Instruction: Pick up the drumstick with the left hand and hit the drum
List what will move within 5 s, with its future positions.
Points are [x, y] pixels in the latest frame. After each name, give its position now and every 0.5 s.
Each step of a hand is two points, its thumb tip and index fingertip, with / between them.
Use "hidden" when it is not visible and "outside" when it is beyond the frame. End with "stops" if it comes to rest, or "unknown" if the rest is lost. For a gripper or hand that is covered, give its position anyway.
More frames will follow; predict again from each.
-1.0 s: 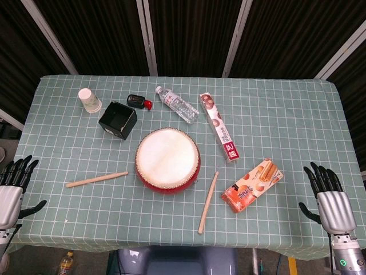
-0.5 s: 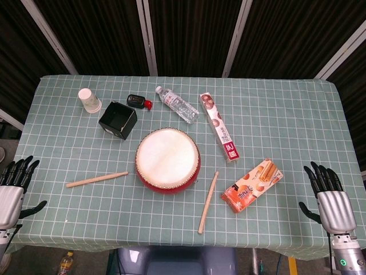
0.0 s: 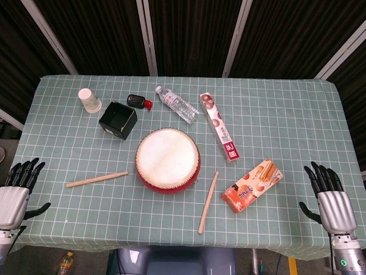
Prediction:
wooden drumstick: [97, 179] [97, 179] [97, 179] [97, 179] [97, 179] [100, 180] [108, 168] [118, 152] [129, 143] [134, 147] [142, 138]
left robot hand: [50, 203]/[45, 162] [62, 193]/[61, 166] [79, 182]/[79, 172] [85, 184]/[85, 176] [86, 185]/[86, 179] [87, 184]/[87, 179] [92, 169]/[92, 163] [100, 154]/[101, 147] [112, 145]/[112, 139] [118, 148]/[118, 142] [126, 139]/[125, 131]

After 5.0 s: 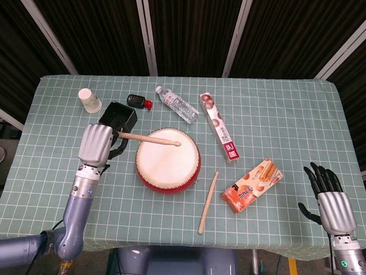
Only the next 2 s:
wooden drumstick: [142, 138] [126, 160] [130, 157] [117, 181] [118, 171]
left robot hand: [126, 139]/[125, 131] [112, 163]/[113, 156] [114, 157]/[115, 151] [101, 184]/[103, 176] [98, 191]/[103, 175]

